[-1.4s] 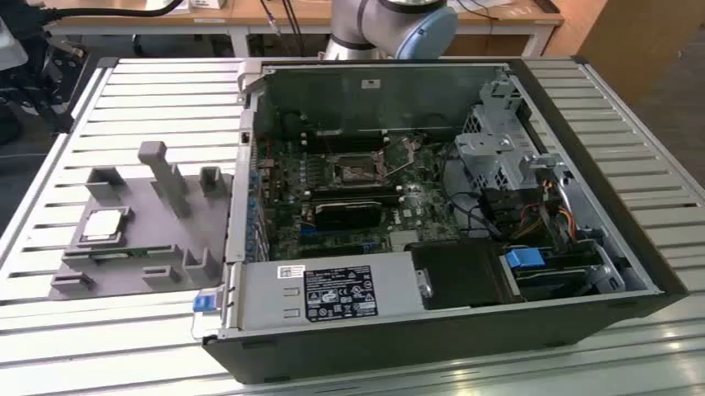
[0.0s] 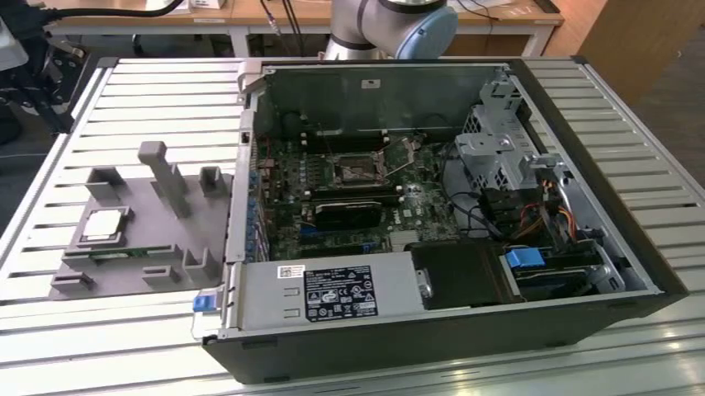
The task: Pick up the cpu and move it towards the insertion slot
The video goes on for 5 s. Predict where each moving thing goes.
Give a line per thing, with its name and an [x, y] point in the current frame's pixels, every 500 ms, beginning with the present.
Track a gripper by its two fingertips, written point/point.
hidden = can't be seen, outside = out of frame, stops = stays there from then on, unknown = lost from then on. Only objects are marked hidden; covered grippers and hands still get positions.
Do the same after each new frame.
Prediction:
gripper: [66, 127]/[66, 127] [70, 132]/[69, 132] [74, 137]/[74, 137] [78, 143]/[78, 143] [82, 149]/[82, 149] [87, 155]/[86, 155] [90, 160]/[89, 160] [92, 165]/[92, 165] [95, 170]/[95, 170] [97, 174]/[97, 174] [97, 179]/[97, 179]

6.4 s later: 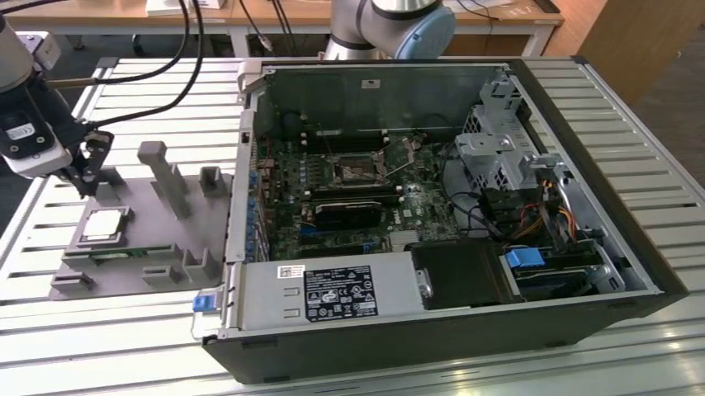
gripper: [93, 190]/[93, 190] [93, 194]/[93, 194] [93, 198]/[93, 198] [93, 203]/[93, 203] [95, 208]/[94, 208] [96, 213]/[96, 213] [97, 218]/[97, 218] [100, 220]/[99, 220] stops

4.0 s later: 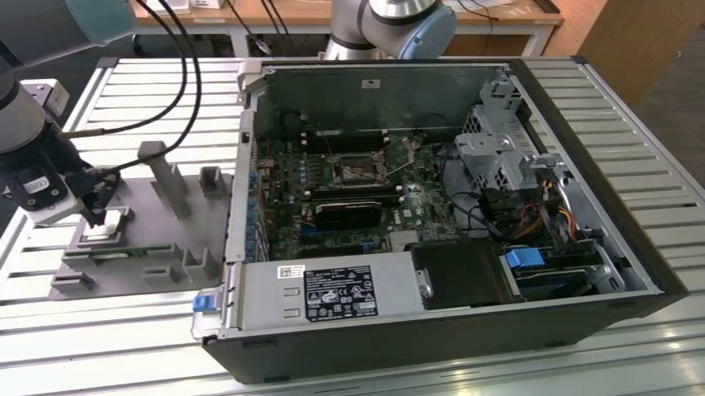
gripper: [102, 220]/[102, 220] [102, 221]/[102, 221] [104, 221]/[101, 221] [112, 220]/[93, 222] [119, 219]/[84, 222] [122, 219]/[81, 222] [124, 220]/[83, 224] [125, 222]/[85, 226] stops

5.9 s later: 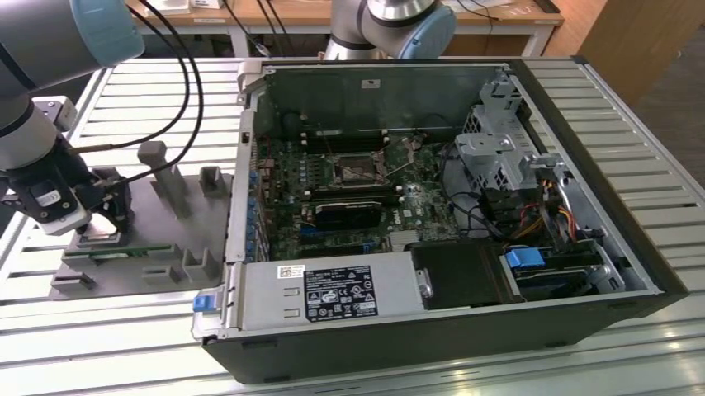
silver square CPU: [102, 224] [102, 224] [100, 222] [95, 218] [88, 212] [84, 207] [79, 202] [75, 197] [70, 190] [64, 183] [59, 175]
gripper: [125, 226]/[88, 229] [123, 226]/[91, 229] [121, 224]/[88, 227] [117, 219]/[84, 222] [113, 214]/[79, 217] [109, 209]/[75, 212] [106, 204]/[71, 207] [103, 198]/[67, 201] [98, 192]/[62, 195] [94, 184]/[56, 188] [89, 177]/[51, 181]

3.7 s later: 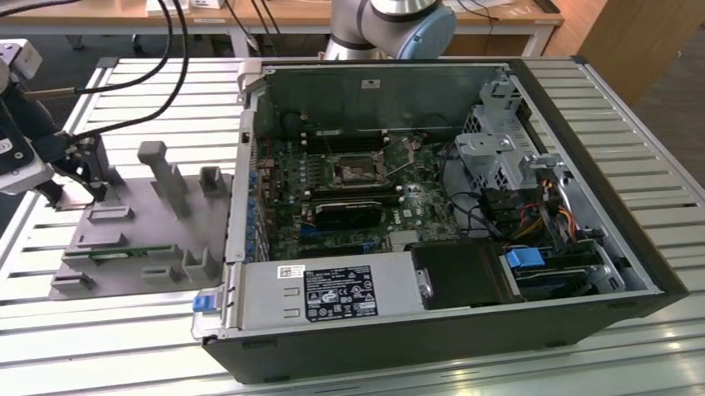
silver square CPU: [73, 195] [67, 187] [62, 180] [57, 172] [52, 164] [46, 156] [40, 148] [33, 140] [26, 130] [19, 121] [12, 111]
gripper: [101, 195]/[65, 198] [97, 189]/[60, 192] [92, 181]/[54, 185] [87, 174]/[48, 177] [82, 166]/[43, 170] [76, 158]/[36, 162] [70, 149]/[29, 154] [64, 140]/[21, 144] [57, 130]/[14, 135] [51, 121]/[7, 126] [44, 111]/outside

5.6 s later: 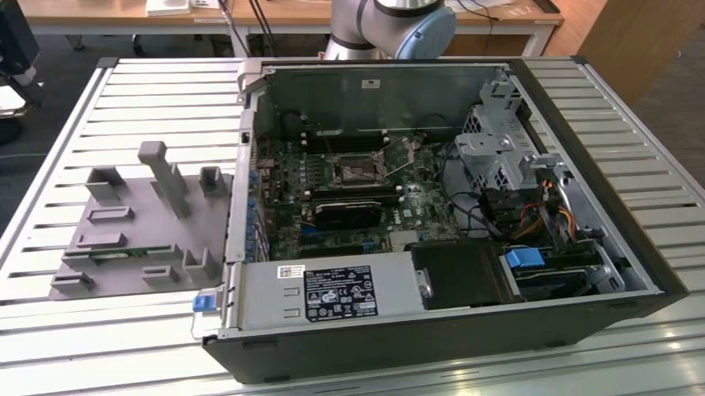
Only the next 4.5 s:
silver square CPU: [4, 100] [2, 95] [6, 93] [15, 93] [37, 93] [58, 92] [78, 92] [94, 92] [110, 91] [125, 91]
gripper: [37, 101]/outside [32, 94]/outside [34, 93]/outside [48, 93]/[2, 99] [68, 93]/[22, 98] [90, 93]/[43, 97] [110, 92]/[64, 97] [128, 92]/[82, 96] [143, 92]/[97, 96] [156, 91]/[111, 96]

